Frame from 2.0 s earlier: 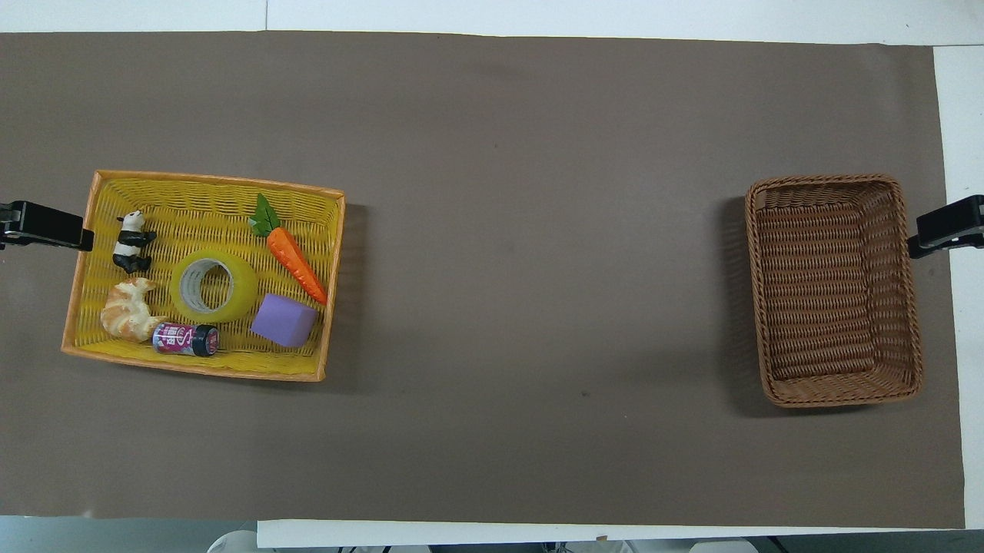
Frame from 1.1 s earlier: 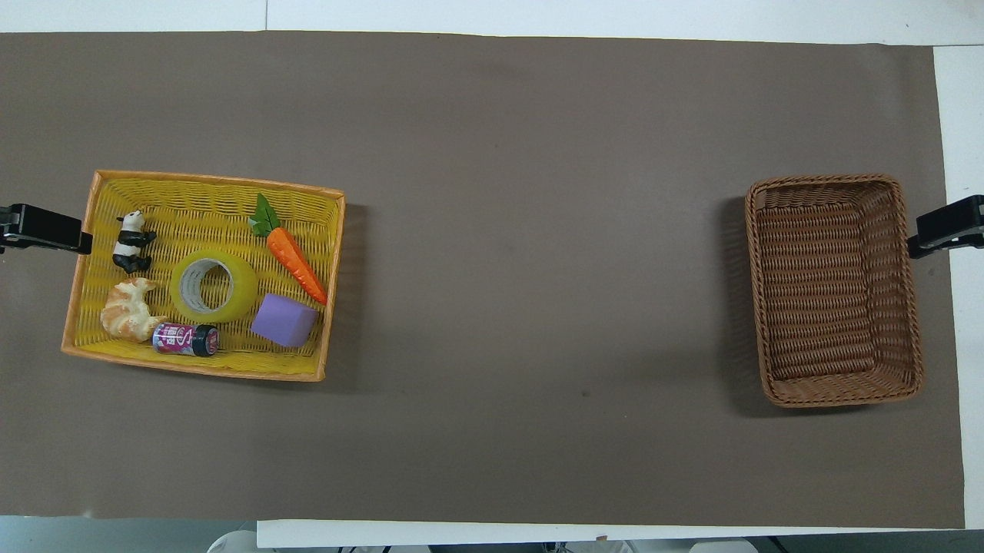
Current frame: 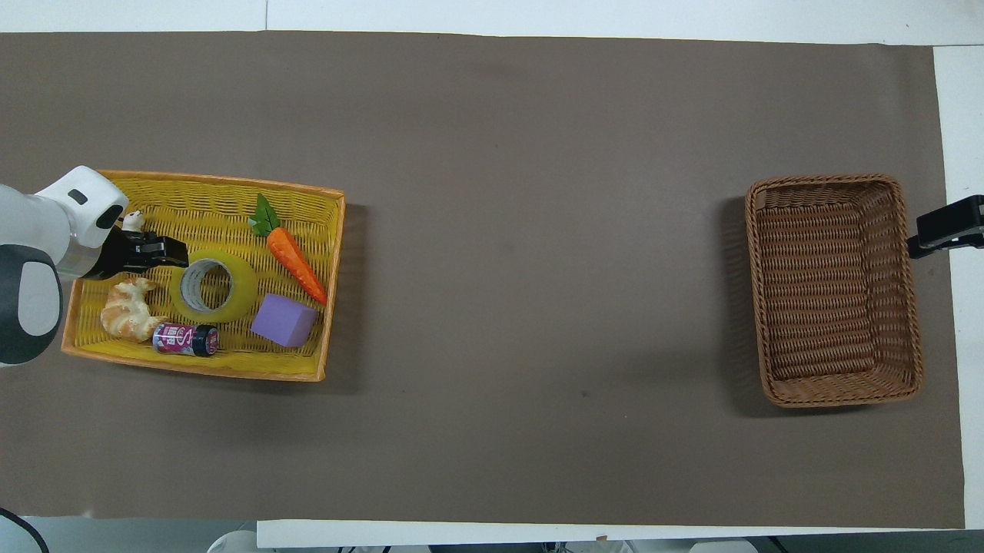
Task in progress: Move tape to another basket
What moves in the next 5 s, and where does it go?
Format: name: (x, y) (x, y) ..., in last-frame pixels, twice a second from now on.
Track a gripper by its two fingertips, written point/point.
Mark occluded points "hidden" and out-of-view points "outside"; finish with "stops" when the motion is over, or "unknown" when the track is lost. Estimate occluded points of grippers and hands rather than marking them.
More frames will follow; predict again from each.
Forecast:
yellow tape roll: (214, 286) (214, 286) (215, 285) (221, 278) (239, 206) (409, 222) (473, 239) (492, 243) stops
robot's left gripper: (181, 259)/(137, 265) (198, 273)/(155, 279) (209, 282)/(170, 287) (203, 282)/(191, 284) (214, 212)/(201, 214) (389, 231)/(377, 235) (461, 248)/(447, 251) (467, 249)/(453, 253) stops
robot's right gripper: outside/(917, 248) outside/(917, 248) outside/(917, 248) outside/(917, 248) outside/(917, 248) outside/(913, 249) (977, 251)/(891, 250) (844, 258)/(789, 257) (695, 249)/(659, 244) (614, 250)/(582, 232) (573, 266)/(540, 247)

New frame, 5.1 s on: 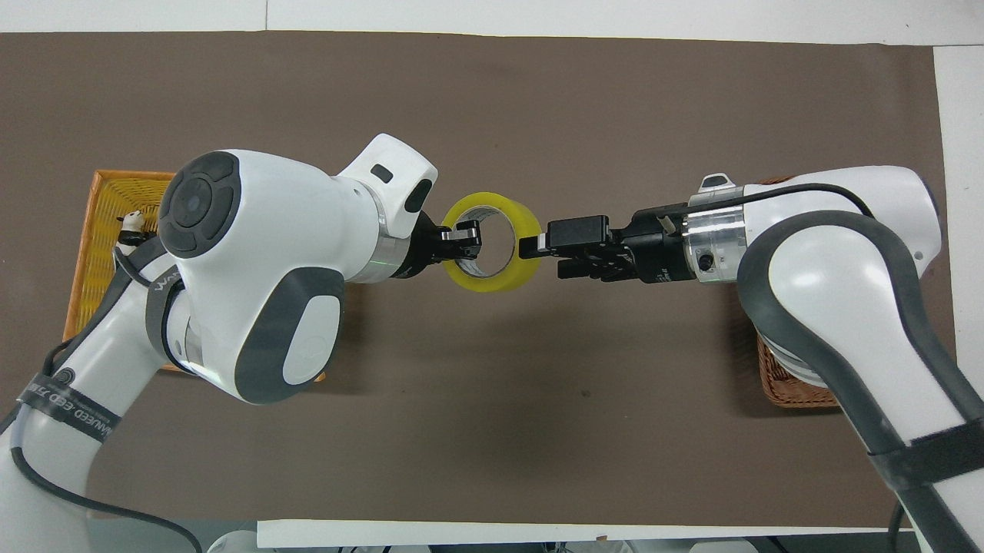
yellow tape roll: (492, 243) (492, 243) (492, 244) (492, 244) (492, 244) (502, 238) (660, 232) (803, 280) (832, 294) (824, 300) (816, 306)
robot's left gripper: (469, 248)/(455, 251) (469, 249)/(455, 252) (469, 251)/(455, 254) (468, 251)/(454, 254) (468, 251)/(454, 254) (445, 224)/(389, 240) (228, 162)/(162, 183) (80, 165)/(12, 175) (50, 167)/outside (50, 191)/outside (53, 231)/outside
robot's right gripper: (567, 268)/(534, 249) (547, 265)/(510, 254) (545, 259)/(511, 256) (534, 257)/(513, 255) (534, 257)/(513, 254) (547, 252)/(527, 248) (678, 246)/(668, 237) (838, 295)/(833, 289) (862, 301)/(860, 300) (853, 302)/(850, 304) (843, 306)/(838, 309)

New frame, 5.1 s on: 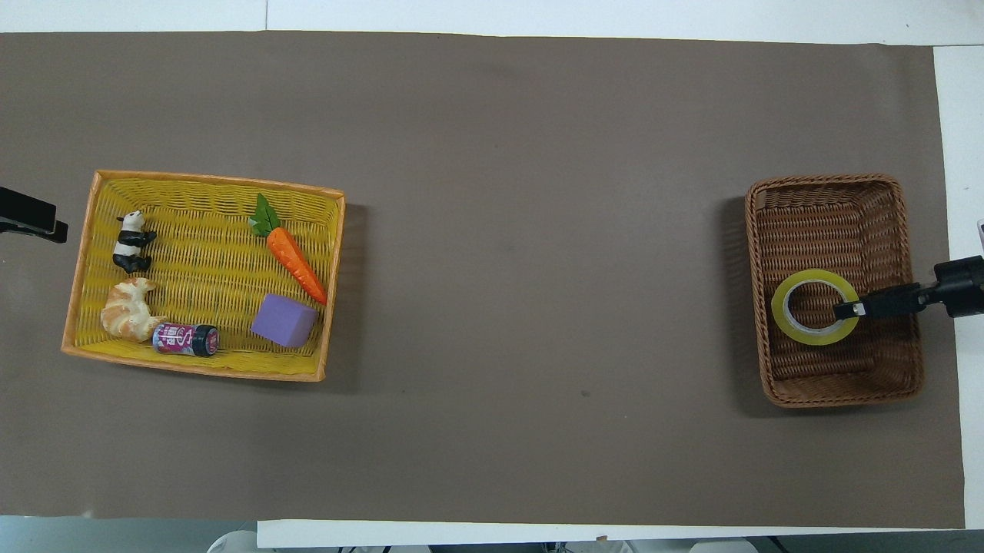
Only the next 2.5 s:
robot's left gripper: (57, 233)/outside (95, 232)/(15, 230) (79, 233)/outside stops
robot's right gripper: (842, 307)/(837, 311) (856, 300)/(845, 308) (873, 270)/(849, 288) (896, 249)/(850, 268) (943, 263)/(872, 262) outside/(936, 252)

